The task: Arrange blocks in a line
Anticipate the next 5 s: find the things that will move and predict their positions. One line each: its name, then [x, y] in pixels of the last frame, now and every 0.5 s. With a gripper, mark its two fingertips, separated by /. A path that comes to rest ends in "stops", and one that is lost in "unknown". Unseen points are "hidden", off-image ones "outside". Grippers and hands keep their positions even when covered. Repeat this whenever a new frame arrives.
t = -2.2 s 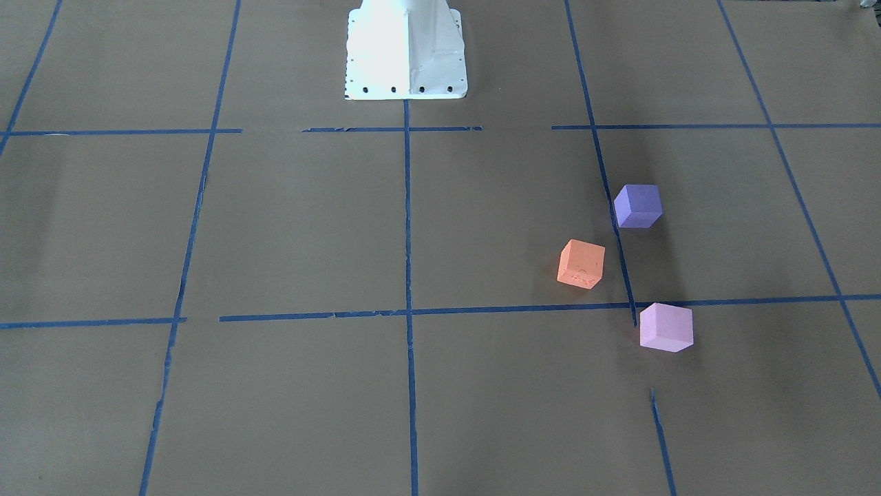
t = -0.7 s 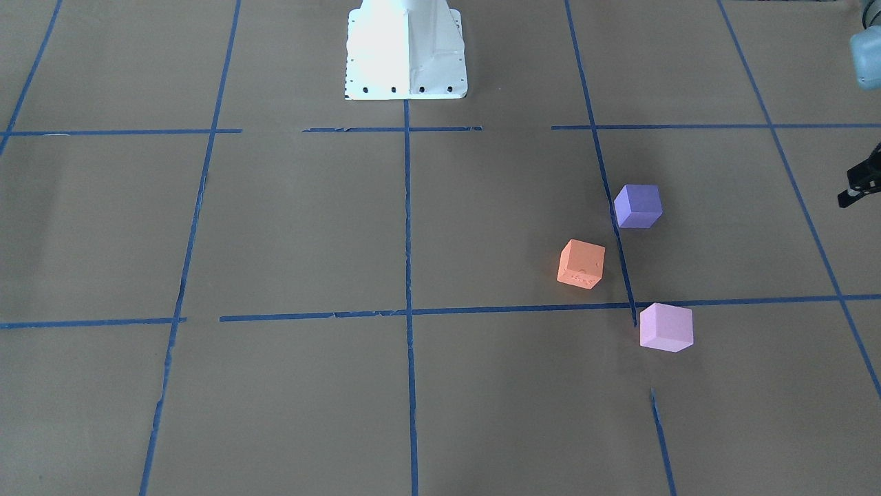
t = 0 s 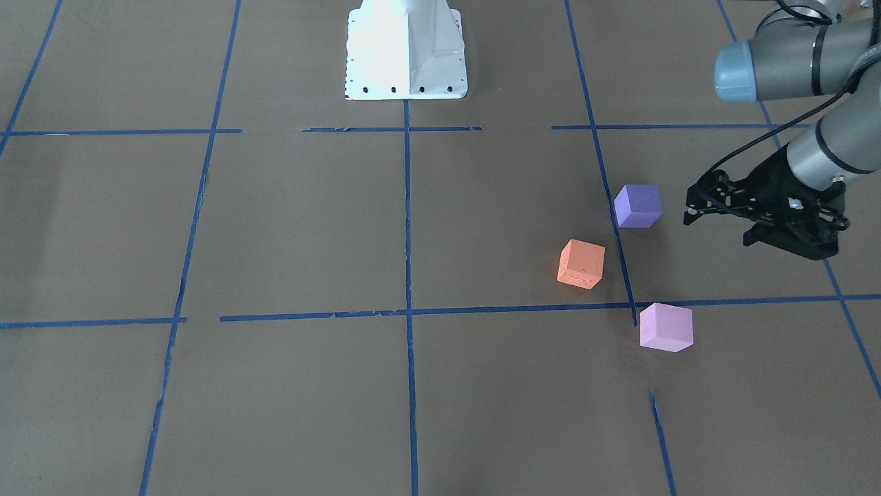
robot's left gripper: [745, 240]/[691, 221] [684, 247]/[632, 227] [637, 248]/[588, 232] [622, 251]/[573, 240] [614, 255]/[567, 247] [612, 260]/[564, 253] [608, 263]/[561, 256] [599, 262]/[553, 254] [595, 264]/[550, 256] [596, 268]/[550, 261] [591, 271]/[554, 265]

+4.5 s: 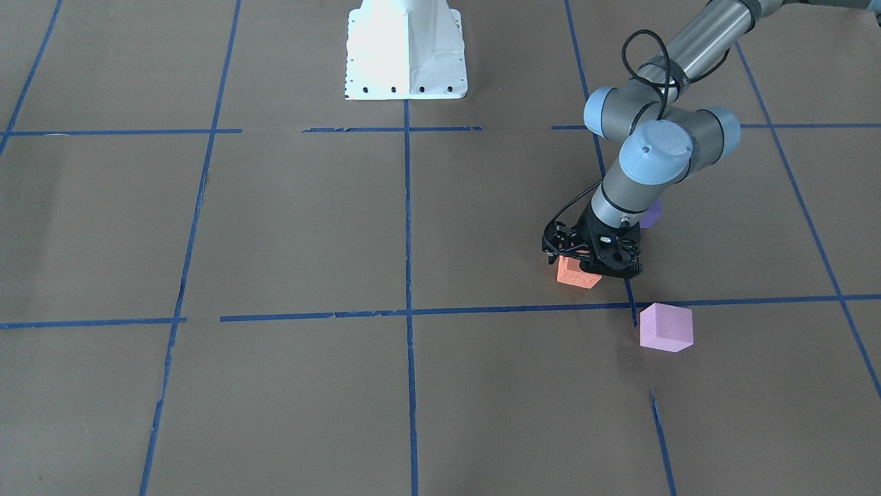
orange block: [581, 263] [589, 258] [597, 252] [619, 245] [675, 233] [703, 230] [689, 241] [675, 250] [667, 253] [658, 256] [654, 258]
robot's left gripper: [595, 268]/[550, 261] [592, 271]/[553, 265] [598, 276]/[569, 271] [626, 241]/[592, 235] [699, 226]/[666, 218] [718, 239]/[687, 236] [711, 255]/[682, 254] [680, 254]/[653, 253] [663, 260]/[636, 259] stops

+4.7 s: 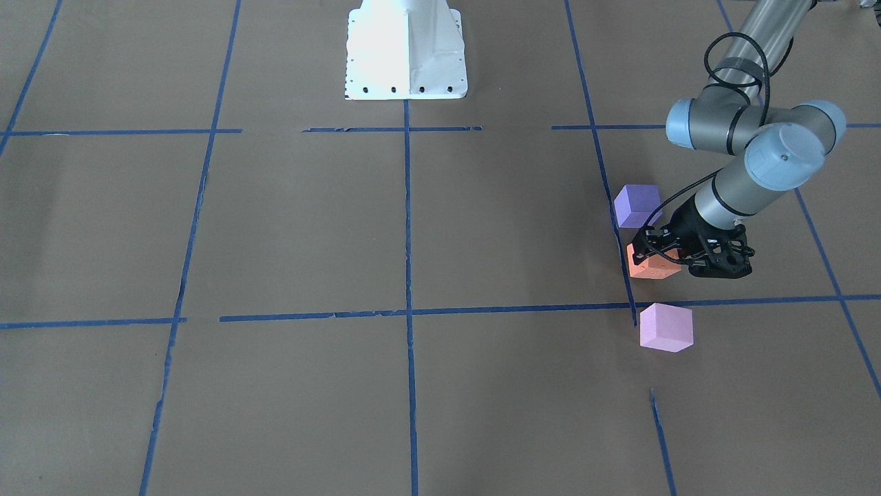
robot's left gripper: [660, 262]/[633, 261] [663, 264]/[637, 262] [666, 263]/[639, 261] [676, 262]/[633, 259] [686, 264]/[642, 259] [755, 264]/[703, 256] outside/[835, 237] outside outside outside outside

